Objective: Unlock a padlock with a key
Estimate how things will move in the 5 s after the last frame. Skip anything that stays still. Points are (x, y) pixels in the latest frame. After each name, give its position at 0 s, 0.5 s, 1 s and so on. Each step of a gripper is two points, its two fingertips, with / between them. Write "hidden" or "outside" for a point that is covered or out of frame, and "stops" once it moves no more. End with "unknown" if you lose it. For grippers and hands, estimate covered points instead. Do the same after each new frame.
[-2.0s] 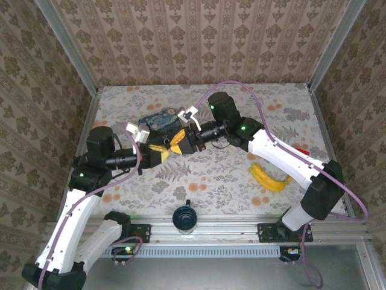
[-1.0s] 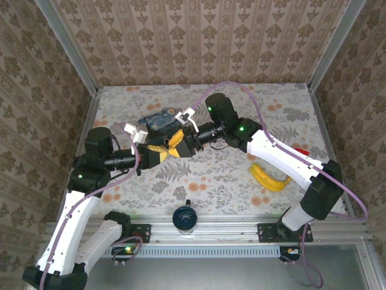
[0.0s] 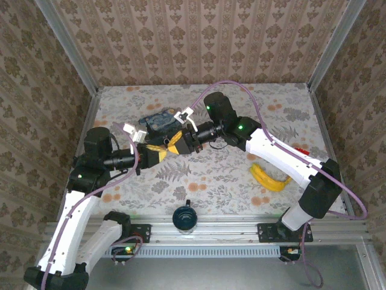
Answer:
small silver key: (167, 150) (167, 150) (172, 149) (188, 147) (207, 144) (219, 147) (224, 148) (227, 148) (227, 148) (226, 148) (224, 149)
robot's left gripper: (166, 152)/(166, 152) (165, 152)/(165, 152) (153, 141)/(164, 150) (131, 145)/(148, 140) (142, 150)/(160, 144) (157, 141)/(172, 137) (159, 139)/(173, 135) (157, 142)/(169, 137) (159, 141)/(169, 137) (161, 139)/(169, 137) (165, 138)/(170, 137)
robot's right gripper: (168, 148)/(169, 146) (169, 148)/(169, 148) (174, 148)/(174, 148) (189, 145)/(189, 145) (209, 144)/(209, 144) (223, 147)/(224, 147) stops

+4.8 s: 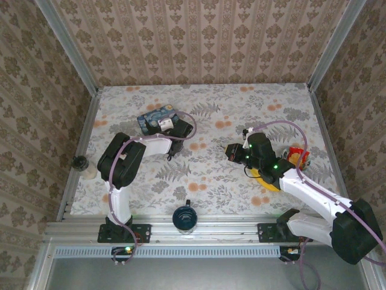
blue Starry Night patterned box: (160, 124) (166, 130) (175, 138) (180, 140) stops
small silver key: (226, 148) (221, 151) (208, 159) (204, 159) stops
robot's left gripper: (164, 138)/(169, 136) (172, 142)/(177, 140) (185, 151)/(190, 148) (191, 156)/(195, 152) (193, 156)/(196, 151) (194, 155)/(197, 150) stops
robot's right gripper: (226, 147)/(227, 147) (222, 150)/(223, 150) (209, 159)/(209, 159) (207, 159)/(207, 159) (206, 160)/(206, 160) (205, 159)/(205, 159) (206, 159)/(207, 160) (207, 161)/(207, 161) (205, 158)/(206, 159) stops

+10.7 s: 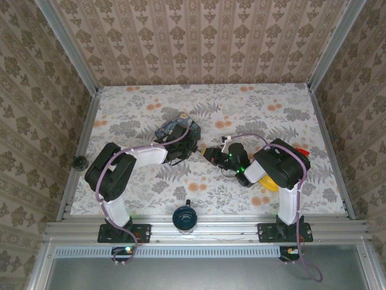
robot's right gripper: (201, 151)/(201, 151) (201, 149)/(201, 150) (200, 147)/(200, 147) (199, 146)/(200, 146) (198, 146)/(198, 146) (199, 147)/(200, 147) (200, 148)/(204, 148) (205, 144)/(209, 145) (205, 148)/(208, 149) stops

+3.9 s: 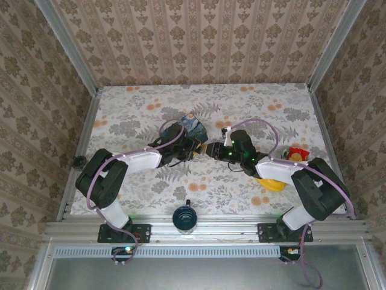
blue Starry Night patterned box: (186, 135) (186, 135) (186, 135) (186, 135) (185, 134) (184, 134) (183, 134) (181, 134) (177, 133) (175, 132) (174, 132)
small black padlock: (198, 150) (198, 150) (198, 150) (198, 150) (198, 149) (197, 149) (196, 149) (194, 149) (192, 147) stops
small silver key: (202, 152) (202, 152) (202, 152) (202, 152) (201, 152) (200, 151) (200, 151) (198, 151) (197, 149) stops
robot's left gripper: (198, 149)/(199, 145) (198, 150)/(200, 145) (198, 150)/(200, 145) (198, 150)/(200, 145) (198, 150)/(200, 145) (196, 150)/(198, 145) (196, 150)/(198, 145) (195, 149)/(197, 145) (192, 147)/(194, 143) stops
robot's right gripper: (205, 147)/(208, 148) (203, 148)/(205, 149) (203, 148)/(206, 149) (204, 149)/(206, 150) (203, 151)/(203, 151) (200, 150)/(200, 151) (200, 150)/(201, 151) (200, 150)/(200, 150) (197, 148)/(197, 148) stops

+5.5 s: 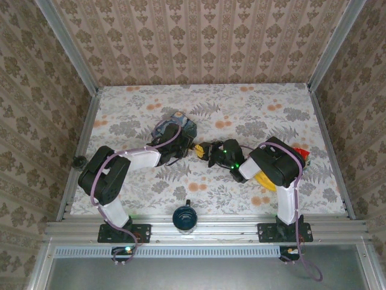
blue Starry Night patterned box: (174, 132) (178, 132) (183, 134) (186, 135) (188, 135) stops
small black padlock: (191, 146) (193, 147) (196, 149) (198, 150) (200, 150) (199, 150) (199, 149) (198, 149) (197, 148) (199, 144) (200, 143)
small silver key: (195, 147) (197, 149) (200, 152) (201, 154) (203, 153) (202, 153) (202, 153) (201, 152) (199, 150) (201, 148) (203, 147)
robot's left gripper: (191, 146)/(193, 141) (193, 147)/(195, 142) (196, 149)/(198, 144) (197, 151)/(200, 147) (199, 150)/(202, 146) (200, 151)/(203, 147) (199, 150)/(202, 146) (199, 150)/(201, 145) (197, 150)/(201, 144) (188, 162)/(197, 144) (165, 138)/(183, 127)
robot's right gripper: (195, 145)/(195, 148) (197, 146)/(196, 156) (198, 144)/(199, 153) (211, 145)/(218, 151) (207, 151)/(213, 152) (202, 151)/(208, 151) (199, 150)/(204, 150) (198, 150)/(203, 150) (197, 149)/(199, 149) (202, 149)/(203, 149) (203, 147)/(204, 147)

